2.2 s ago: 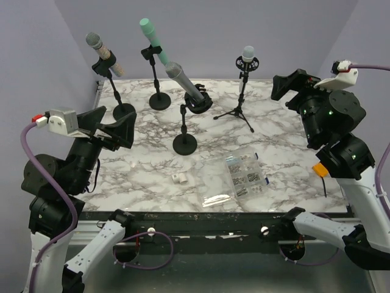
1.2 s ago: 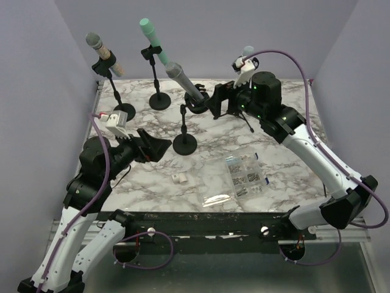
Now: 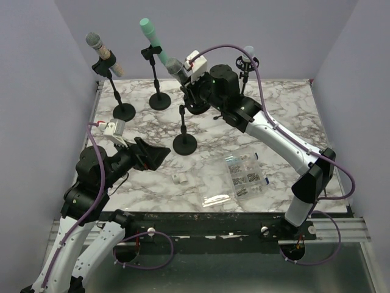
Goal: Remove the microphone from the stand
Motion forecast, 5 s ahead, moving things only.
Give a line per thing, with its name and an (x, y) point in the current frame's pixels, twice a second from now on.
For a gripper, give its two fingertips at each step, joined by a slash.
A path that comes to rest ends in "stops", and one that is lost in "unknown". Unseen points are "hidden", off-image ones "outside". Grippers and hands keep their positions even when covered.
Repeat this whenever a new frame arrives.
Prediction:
silver microphone: (185, 80) (179, 78) (159, 73) (137, 81) (126, 153) (135, 189) (139, 192) stops
robot's left gripper: (153, 146)/(170, 148) (154, 146)/(171, 148) (150, 145)/(167, 147) (107, 148)/(127, 151) (35, 178)/(55, 175) (38, 177)/(60, 170) (46, 170)/(69, 164) (50, 167)/(73, 162) (53, 165)/(77, 161) (93, 149)/(116, 147) (159, 132)/(177, 131)
robot's right gripper: (181, 87)/(188, 81) (177, 85)/(184, 79) (174, 53)/(183, 48) (127, 89)/(135, 82) (120, 157)/(124, 150) (137, 196)/(139, 189) (138, 199)/(139, 188) (136, 202)/(138, 183) (131, 193)/(138, 171) (175, 125)/(195, 113) (213, 95)/(231, 96)

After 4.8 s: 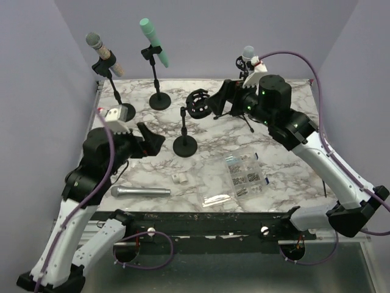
robot's left gripper: (144, 138)/(164, 137) (171, 118)/(182, 111) (174, 114)/(185, 107) (176, 116)/(186, 111) (176, 129)/(186, 123) (164, 122)/(181, 117) (159, 138)/(176, 137) (159, 141)/(175, 144) (177, 146)/(190, 151) (190, 137)/(205, 142) (190, 141)/(204, 148)
robot's right gripper: (205, 101)/(225, 98) (216, 99)/(232, 103) (225, 101)/(241, 104) (221, 109)/(237, 113) (225, 110)/(243, 116) (246, 111)/(268, 118) (261, 110)/(282, 117) (245, 103)/(264, 107) (238, 97)/(250, 95) (238, 94)/(249, 98) (239, 100)/(243, 108)

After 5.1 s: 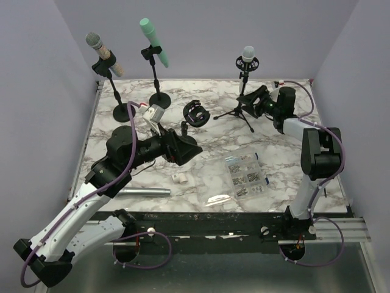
white microphone: (245, 68) (245, 68) (245, 68) (246, 60) (250, 45) (240, 73) (229, 111) (219, 141) (210, 150) (188, 156) (151, 164)
robot's left gripper: (189, 141)/(202, 149) (188, 142)/(202, 151) (186, 143)/(200, 152) (186, 145)/(200, 154) (185, 146)/(199, 155) (180, 146)/(195, 154) (186, 129)/(200, 139) (208, 146)/(221, 156) (215, 149)/(220, 153) (185, 157)/(191, 160) (136, 162)/(140, 156)
robot's right gripper: (238, 99)/(242, 107) (254, 69)/(269, 74) (244, 53)/(261, 53) (242, 55)/(251, 55) (248, 32)/(258, 32) (273, 2)/(284, 2) (233, 92)/(237, 93) (224, 122)/(226, 123) (219, 128)/(219, 129) (221, 114)/(232, 117) (225, 113)/(238, 117)

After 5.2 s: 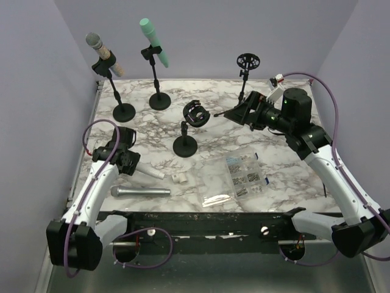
white microphone: (139, 167) (138, 171) (137, 173) (140, 169) (142, 161) (143, 158) (141, 163) (138, 167) stops
robot's left gripper: (134, 168)/(137, 161) (132, 177)/(134, 170) (132, 179)/(134, 167) (129, 174)/(134, 153) (129, 151)/(140, 133) (149, 129)/(165, 124) (154, 125)/(171, 128) (153, 126)/(171, 131) stops
robot's right gripper: (226, 114)/(239, 118) (229, 116)/(243, 120) (234, 108)/(251, 113) (242, 96)/(255, 105) (242, 97)/(246, 108) (238, 97)/(239, 106) (238, 96)/(239, 102) (238, 96)/(239, 101) (237, 95)/(237, 96) (238, 94)/(239, 95) (238, 96)/(240, 97)

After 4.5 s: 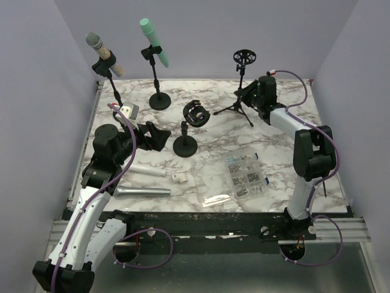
black tripod stand: (240, 89) (241, 90) (241, 90) (241, 90) (241, 90) (241, 90) (242, 89) (244, 87) (243, 89) (240, 96) (240, 96)
robot's right gripper: (238, 94)/(239, 96) (238, 96)/(240, 97) (232, 97)/(243, 100) (237, 98)/(245, 107) (236, 97)/(236, 103) (237, 94)/(236, 100) (238, 94)/(238, 97) (242, 91)/(244, 94) (241, 94)/(245, 96) (230, 92)/(248, 97) (239, 87)/(251, 95)

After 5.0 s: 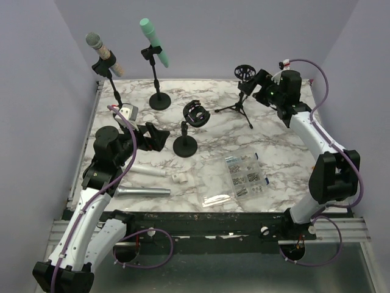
green microphone: (154, 42) (154, 42) (154, 42) (154, 42) (154, 42) (153, 49) (155, 59) (156, 69) (158, 75) (159, 77) (159, 79)
black round-base stand with clip: (157, 82) (157, 82) (157, 82) (157, 82) (157, 82) (155, 85) (156, 94) (156, 102) (160, 112) (161, 117) (161, 118)
robot's left gripper: (150, 127)/(170, 132) (146, 113)/(167, 114) (136, 53)/(158, 47) (137, 30)/(159, 25) (143, 30)/(153, 28) (142, 39)/(152, 38) (142, 58)/(153, 57) (147, 65)/(158, 64) (148, 65)/(159, 64) (149, 67)/(160, 65) (136, 69)/(161, 66)
robot's right gripper: (239, 87)/(252, 95) (217, 111)/(228, 115) (229, 122)/(241, 122) (230, 122)/(245, 123) (230, 122)/(246, 123) (230, 120)/(246, 122) (231, 124)/(246, 125) (231, 124)/(245, 125) (229, 123)/(243, 125) (226, 123)/(240, 125) (209, 109)/(225, 106)

